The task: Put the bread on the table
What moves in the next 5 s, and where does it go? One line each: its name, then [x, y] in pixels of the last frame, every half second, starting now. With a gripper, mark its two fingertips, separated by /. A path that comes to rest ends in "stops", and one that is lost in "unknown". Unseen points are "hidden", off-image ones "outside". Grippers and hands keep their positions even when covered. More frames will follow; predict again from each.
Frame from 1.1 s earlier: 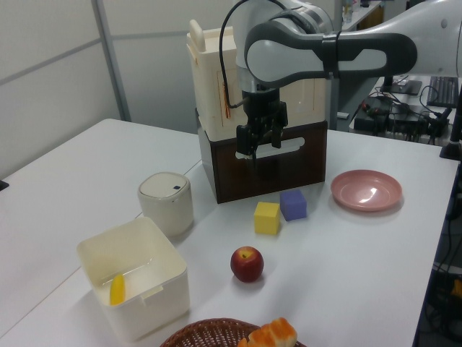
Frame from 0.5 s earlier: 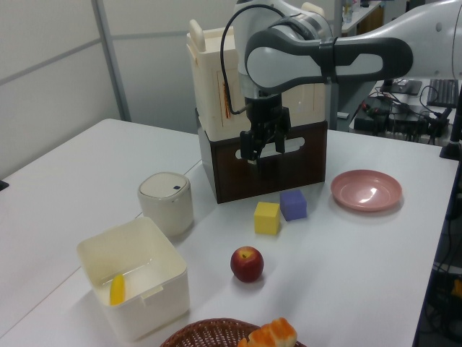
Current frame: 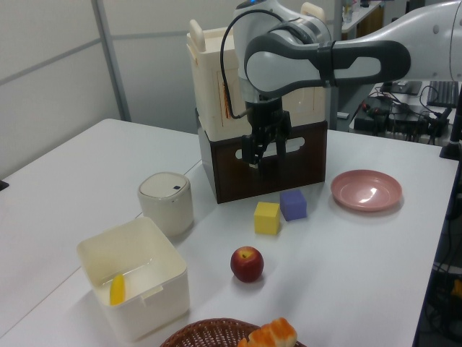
orange-topped bread: [269, 337] [269, 337] [269, 337] [269, 337] [269, 337] [269, 337] [268, 337] [265, 335] [259, 317] [264, 256] [267, 241]
gripper: [281, 156]/[259, 175] [281, 160]/[260, 178] [281, 162]/[259, 181] [280, 167]/[259, 186] [260, 199]/[245, 222] [243, 263]/[238, 296] [263, 322]/outside [258, 326]/outside [253, 317]/[258, 341] [263, 249]/[261, 269] [281, 199]/[271, 220]

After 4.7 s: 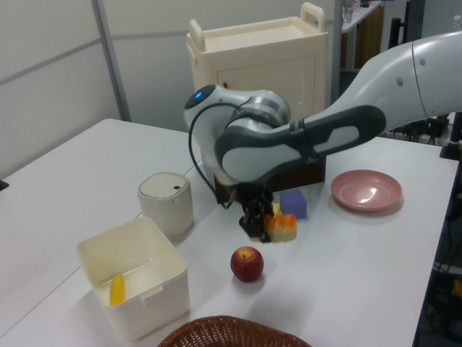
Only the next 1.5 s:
orange-topped bread: [272, 228] [263, 250] stops
gripper: [272, 225]/[267, 243] [282, 176]/[268, 200] [279, 154]/[260, 173] [278, 152]/[257, 170]

